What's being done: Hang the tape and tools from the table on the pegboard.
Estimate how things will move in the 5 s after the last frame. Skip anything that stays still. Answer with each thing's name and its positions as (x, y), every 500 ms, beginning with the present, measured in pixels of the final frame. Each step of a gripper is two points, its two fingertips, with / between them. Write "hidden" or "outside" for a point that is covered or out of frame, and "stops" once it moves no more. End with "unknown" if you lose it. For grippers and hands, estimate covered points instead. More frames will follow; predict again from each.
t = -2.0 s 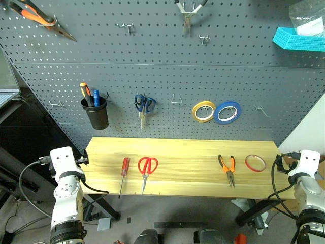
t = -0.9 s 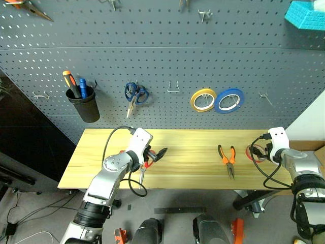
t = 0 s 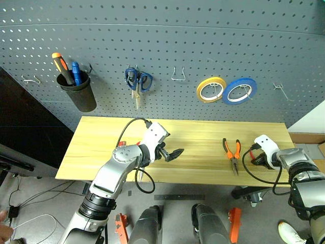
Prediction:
red tape roll: (261, 154) (270, 133) (277, 106) (283, 91) (266, 89) (262, 89) (262, 90) (258, 94) (256, 93) (257, 94) (262, 95)
small orange-handled pliers: (233, 155) (231, 154) (231, 152) (230, 152) (227, 151) (226, 151) (225, 151) (223, 150) (205, 131) (171, 64) (150, 33)
red-handled scissors: (143, 159) (143, 158) (142, 158) (141, 158) (140, 159) (139, 160) (138, 160) (138, 161) (137, 160) (137, 160) (139, 159)
red-handled screwdriver: (119, 159) (118, 159) (117, 160) (116, 161) (115, 162) (114, 163) (114, 163) (113, 164) (112, 163) (112, 163) (114, 162)
left gripper: (170, 134)/(184, 149) (181, 129)/(194, 147) (194, 121)/(207, 144) (200, 117)/(212, 140) (187, 120)/(198, 143) (164, 129)/(171, 150) (162, 129)/(171, 149) (160, 127)/(169, 147) (135, 122)/(152, 136) (114, 107)/(136, 118) (124, 100)/(146, 112)
right gripper: (251, 161)/(259, 156) (259, 141)/(266, 138) (262, 115)/(268, 114) (267, 99)/(274, 97) (239, 128)/(263, 125) (217, 142)/(236, 139) (215, 148)/(230, 146) (219, 149)/(226, 147) (203, 134)/(209, 132) (170, 79)/(178, 76) (149, 49)/(158, 46)

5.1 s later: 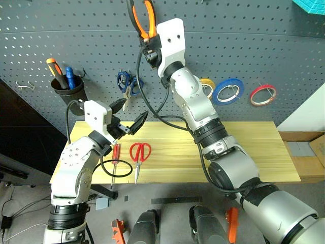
small orange-handled pliers: (145, 26) (155, 43) (165, 54) (172, 68) stops
red-handled scissors: (140, 159) (141, 158) (142, 158) (142, 158) (140, 159) (140, 158) (141, 158) (143, 152) (137, 124) (133, 100) (129, 92)
left gripper: (126, 98)/(148, 111) (134, 93)/(155, 108) (139, 91)/(159, 105) (138, 95)/(159, 107) (132, 124)/(153, 130) (132, 141)/(148, 144) (133, 158)/(143, 159) (138, 156)/(143, 157) (132, 128)/(138, 130) (127, 106)/(135, 108) (124, 113)/(137, 115)
right gripper: (144, 43)/(153, 40) (154, 58)/(162, 55) (163, 68)/(171, 65) (170, 85)/(179, 80) (170, 121)/(187, 106) (167, 140)/(181, 122) (165, 159)/(175, 139) (168, 157)/(179, 136) (167, 139)/(181, 115) (166, 124)/(181, 98) (166, 128)/(180, 103)

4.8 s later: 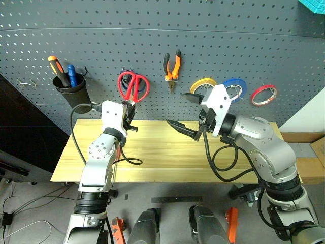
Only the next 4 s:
small orange-handled pliers: (172, 70) (169, 69) (170, 69) (165, 69) (166, 69) (172, 71) (172, 72) (170, 71) (169, 73)
red-handled scissors: (133, 94) (123, 88) (125, 89) (122, 90) (126, 90) (130, 88) (129, 88) (127, 87) (128, 90)
red-handled screwdriver: (116, 161) (114, 161) (114, 161) (112, 161) (108, 130) (67, 56) (41, 29) (68, 66) (77, 78)
left gripper: (127, 101)/(135, 103) (118, 132)/(141, 132) (103, 151)/(121, 154) (107, 151)/(117, 154) (102, 121)/(112, 121) (58, 47)/(72, 45) (27, 12)/(41, 11) (31, 23)/(57, 23) (91, 67)/(119, 72)
right gripper: (166, 120)/(182, 94) (165, 140)/(178, 117) (153, 156)/(168, 139) (147, 152)/(162, 134) (134, 137)/(151, 107) (127, 103)/(144, 72) (124, 88)/(142, 59) (124, 88)/(142, 59) (156, 106)/(175, 83)

